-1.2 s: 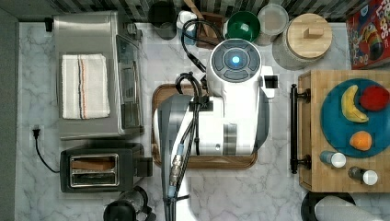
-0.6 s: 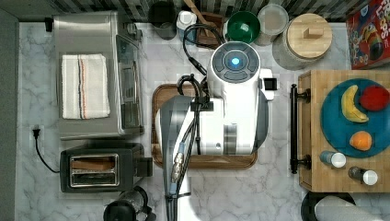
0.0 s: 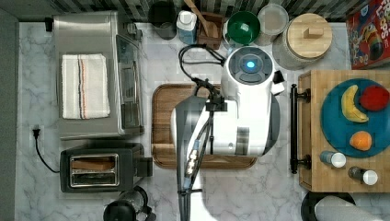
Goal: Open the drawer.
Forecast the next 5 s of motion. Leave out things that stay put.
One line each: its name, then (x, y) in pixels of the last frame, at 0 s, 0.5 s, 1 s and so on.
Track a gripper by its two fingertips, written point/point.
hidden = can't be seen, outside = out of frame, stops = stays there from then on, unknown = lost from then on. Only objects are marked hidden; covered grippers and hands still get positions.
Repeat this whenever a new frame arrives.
wooden drawer with black handle: (345, 130) (345, 130) (345, 130) (345, 130) (345, 130) (345, 130) (345, 130) (345, 130) (344, 130) (340, 130) (319, 130)
gripper: (252, 115)/(223, 104) (285, 117)/(254, 112) (305, 118)/(274, 116) (310, 109)/(279, 110) (317, 109)/(288, 110) (307, 123)/(280, 122) (305, 132)/(278, 131) (302, 135)/(277, 133) (301, 136)/(275, 134) (296, 134)/(271, 130) (272, 124)/(248, 119)

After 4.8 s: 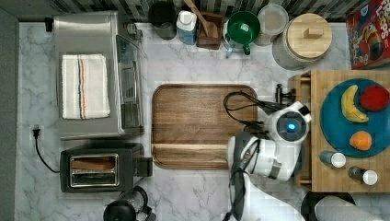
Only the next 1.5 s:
wooden drawer with black handle: (330, 130) (301, 130) (280, 130) (280, 130)
gripper: (284, 128)/(260, 124) (254, 120)/(229, 117) (235, 120)/(212, 119) (235, 121)/(211, 118)

